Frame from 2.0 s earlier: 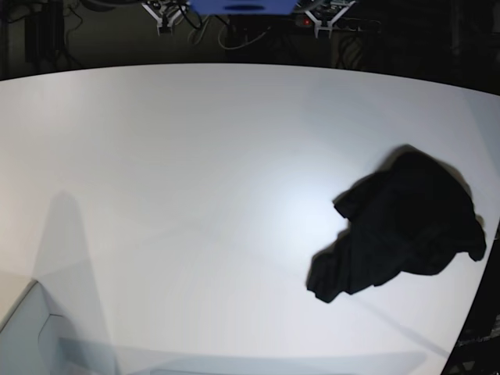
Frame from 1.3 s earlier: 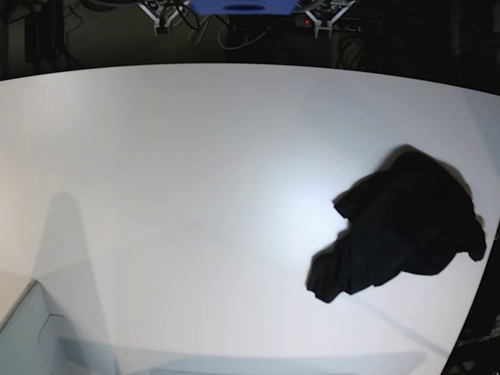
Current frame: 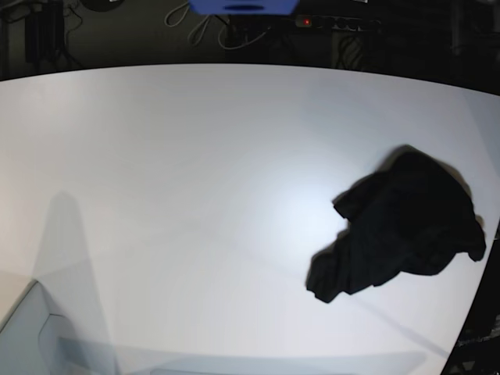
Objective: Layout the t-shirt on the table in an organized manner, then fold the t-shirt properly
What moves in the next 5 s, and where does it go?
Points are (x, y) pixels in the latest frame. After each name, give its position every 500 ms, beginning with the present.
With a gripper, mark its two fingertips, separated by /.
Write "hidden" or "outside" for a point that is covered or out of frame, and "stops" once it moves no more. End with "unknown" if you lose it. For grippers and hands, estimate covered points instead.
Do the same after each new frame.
black t-shirt: (401, 227) (401, 227) (401, 227) (401, 227) (401, 227) (401, 227) (402, 224) (406, 205) (411, 186) (403, 179) (393, 175)
robot's left gripper: outside (374, 40)/(374, 40) (412, 87)/(412, 87) (434, 124)/(416, 130) (423, 149)/(403, 158) (415, 159)/(396, 169) (412, 166)/(410, 167) (446, 141)/(445, 142) (440, 116)/(438, 117) (431, 111)/(430, 112) (392, 106)/(390, 106)
robot's right gripper: outside (118, 49)/(117, 49) (139, 90)/(137, 90) (146, 110)/(131, 113) (147, 113)/(133, 115) (146, 114)/(132, 117) (150, 120)/(136, 122) (239, 170)/(225, 175) (294, 208)/(271, 216) (315, 221)/(291, 229) (341, 192)/(318, 204)

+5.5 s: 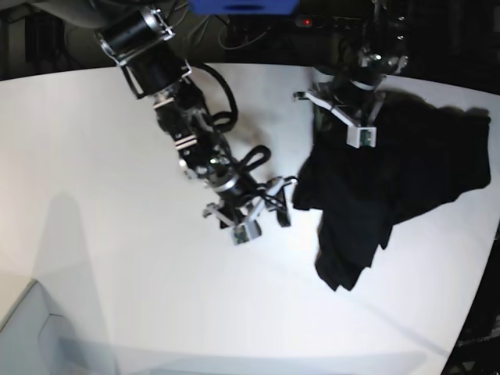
black t-shirt: (382, 172) (352, 157) (341, 160) (342, 160) (342, 159) (337, 168) (325, 193) (289, 200) (272, 185) (267, 180) (265, 183)
robot's left gripper: (321, 130)/(319, 130) (262, 163)/(260, 163) (276, 156)/(249, 152) (377, 156)/(354, 160) (440, 139)/(421, 149) (431, 129)/(414, 142) (435, 133)/(419, 146) (429, 136)/(414, 150) (405, 164)/(387, 177) (366, 199)/(344, 209) (352, 198)/(350, 198)
robot's right gripper: (292, 224)/(268, 232) (223, 226)/(198, 229) (218, 216)/(194, 219) (259, 215)/(233, 221) (321, 192)/(293, 205) (328, 182)/(302, 194) (280, 223)/(277, 223) (209, 242)/(206, 242) (176, 177)/(174, 176) (181, 163)/(180, 162) (180, 167)/(179, 166)

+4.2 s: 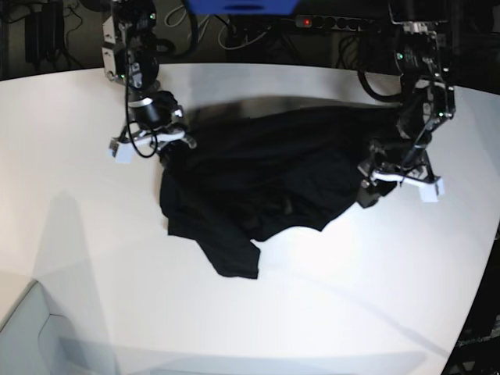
black t-shirt: (269, 178) (267, 181) (264, 184) (272, 180) (280, 176) (282, 173) (282, 173) (282, 173) (282, 173) (271, 178) (244, 189)
robot's left gripper: (381, 193)/(363, 205) (362, 199)/(338, 204) (355, 197)/(354, 197) (394, 157)/(393, 157) (386, 145)/(385, 145) (387, 145)/(386, 145) (387, 145)/(386, 146) (387, 145)/(387, 145) (387, 146)/(386, 146) (387, 145)/(386, 146) (380, 148)/(380, 148)
robot's right gripper: (179, 170)/(177, 169) (180, 162)/(179, 162) (180, 175)/(178, 174) (177, 200)/(176, 199) (188, 187)/(184, 185) (182, 216)/(166, 210) (245, 213)/(220, 209) (234, 216)/(211, 211) (235, 210)/(211, 206) (218, 226)/(217, 225) (156, 250)/(156, 250)

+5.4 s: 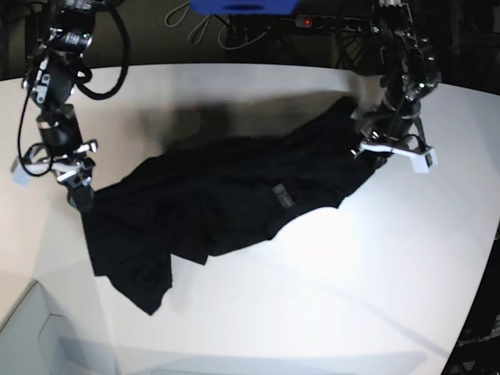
black t-shirt: (223, 198) (218, 200) (227, 204) (241, 212) (259, 241) (273, 295) (293, 288) (284, 273) (261, 258) (256, 257) (256, 257)
robot's left gripper: (371, 169)/(371, 169) (365, 231)/(364, 231) (388, 227)/(388, 228) (410, 222)/(409, 222) (434, 293)/(433, 293) outside outside outside (414, 368)/outside (428, 279)/(405, 293) (429, 191)/(408, 206)
robot's right gripper: (87, 213)/(86, 212) (107, 180)/(106, 180) (95, 175)/(94, 174) (136, 199)/(135, 199) (116, 278)/(116, 277) (79, 360)/(78, 359) (79, 350)/(79, 350) (100, 351)/(99, 350) (115, 339)/(106, 327) (117, 285)/(105, 270) (137, 225)/(124, 212)

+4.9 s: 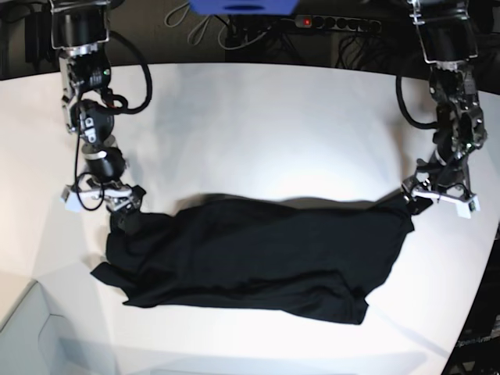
black t-shirt: (256, 257) (256, 257) (257, 256) (256, 255) (252, 256) (268, 258) (269, 237) (274, 221) (274, 216) stops
robot's left gripper: (433, 200)/(412, 214) (407, 205)/(385, 218) (395, 205)/(394, 206) (400, 213)/(399, 214) (406, 227)/(404, 228) (461, 273)/(460, 274) (424, 229)/(423, 229) (407, 167)/(406, 167) (415, 174)/(412, 176) (444, 195)/(432, 219) (453, 136)/(434, 156)
robot's right gripper: (133, 233)/(121, 220) (138, 219)/(125, 206) (123, 219)/(111, 205) (134, 237)/(120, 223) (126, 229)/(125, 229) (74, 283)/(74, 282) (84, 255)/(83, 254) (93, 243)/(93, 243) (115, 241)/(114, 241) (115, 233)/(115, 233) (116, 228)/(115, 228)

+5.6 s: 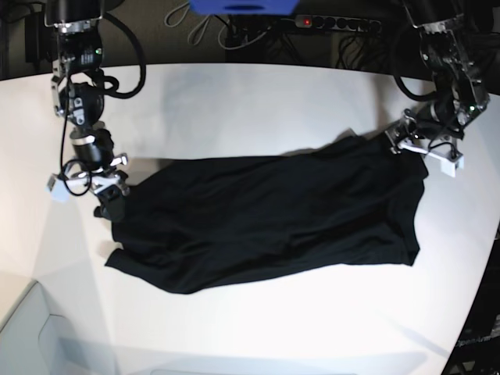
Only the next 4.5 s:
black t-shirt: (275, 213) (272, 217) (269, 222) (266, 226) (266, 225) (266, 224) (265, 226) (262, 230) (266, 256) (270, 286)
robot's left gripper: (411, 141)/(387, 156) (407, 167)/(406, 167) (417, 240)/(417, 240) (404, 245)/(389, 271) (414, 198)/(396, 216) (398, 197)/(385, 210) (412, 209)/(412, 210) (457, 216)/(457, 216) (436, 304)/(436, 304) outside
robot's right gripper: (117, 221)/(117, 220) (117, 221)/(116, 221) (107, 230)/(107, 229) (105, 233)/(104, 233) (106, 234)/(105, 233) (107, 222)/(106, 222) (98, 227)/(97, 226) (104, 201)/(103, 201) (106, 245)/(106, 245) (78, 358)/(77, 358)

